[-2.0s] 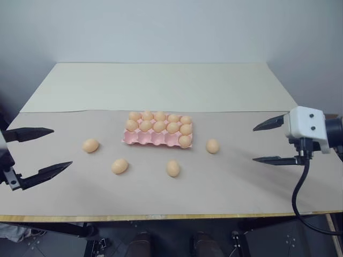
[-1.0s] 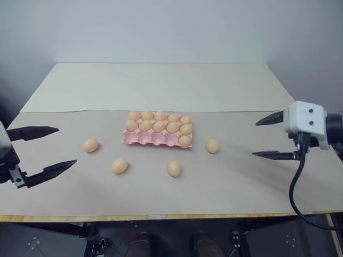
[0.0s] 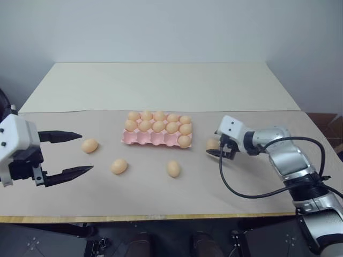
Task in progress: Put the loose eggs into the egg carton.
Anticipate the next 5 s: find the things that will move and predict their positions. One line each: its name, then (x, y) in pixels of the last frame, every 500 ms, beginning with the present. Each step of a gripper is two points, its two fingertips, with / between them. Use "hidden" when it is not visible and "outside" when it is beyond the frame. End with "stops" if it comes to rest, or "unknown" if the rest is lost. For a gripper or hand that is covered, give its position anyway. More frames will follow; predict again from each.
light brown egg: (213, 146) (214, 145) (217, 145) (221, 144) (205, 141) (185, 137) (167, 139) (167, 139) (168, 139) stops
left gripper: (83, 136)/(94, 166) (81, 137)/(93, 167) (78, 139)/(89, 169) (74, 141)/(85, 171) (71, 147)/(82, 176) (67, 154)/(78, 182) (64, 159)/(75, 187) (66, 159)/(77, 187) (69, 159)/(78, 188) (71, 159)/(81, 188) (75, 159)/(84, 188)
right gripper: (214, 133)/(206, 151) (211, 137)/(206, 146) (213, 136)/(206, 149) (217, 134)/(207, 153) (202, 131)/(193, 147) (184, 126)/(175, 139) (169, 120)/(158, 135) (186, 130)/(178, 149) (204, 139)/(198, 162) (205, 146)/(200, 172) (173, 156)/(165, 178)

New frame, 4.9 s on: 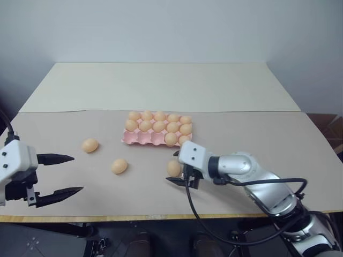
light brown egg: (174, 169) (173, 169) (167, 149) (156, 136) (153, 137) (154, 138) (155, 138) (156, 138) stops
light brown egg: (119, 167) (119, 167) (117, 167) (115, 168) (116, 168) (117, 167) (118, 167) (120, 167) (120, 167) (120, 166) (131, 140)
left gripper: (74, 158)/(84, 187) (77, 161)/(85, 189) (77, 162)/(85, 191) (76, 165)/(84, 193) (76, 166)/(85, 194) (73, 166)/(84, 192) (78, 165)/(90, 189) (110, 158)/(123, 178) (120, 153)/(132, 170) (118, 159)/(127, 169) (128, 135)/(138, 144)
right gripper: (173, 155)/(166, 178) (172, 161)/(164, 178) (165, 144)/(158, 157) (154, 129)/(147, 139) (153, 122)/(145, 136) (180, 138)/(174, 160) (206, 154)/(204, 182) (209, 150)/(203, 177) (213, 149)/(206, 175) (216, 148)/(207, 172) (214, 144)/(205, 168)

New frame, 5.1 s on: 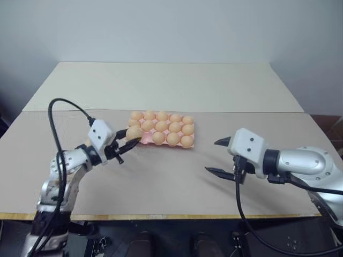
light brown egg: (134, 133) (148, 125) (146, 134) stops
light brown egg: (93, 145) hidden hidden hidden (93, 145) (92, 145) (93, 145) (96, 143) (125, 119) (133, 136) (132, 136)
left gripper: (131, 129)/(141, 138) (146, 120)/(154, 128) (145, 118)/(157, 132) (112, 135)/(126, 153) (76, 132)/(98, 151) (80, 128)/(101, 140) (88, 136)/(105, 146) (94, 137)/(104, 144) (121, 112)/(134, 120) (129, 115)/(145, 130) (112, 125)/(127, 145)
right gripper: (214, 143)/(205, 168) (217, 146)/(207, 172) (219, 146)/(209, 171) (218, 142)/(209, 169) (212, 142)/(207, 171) (216, 142)/(208, 170) (220, 142)/(211, 171) (221, 142)/(212, 170) (223, 141)/(213, 168) (227, 142)/(215, 170) (234, 139)/(224, 167)

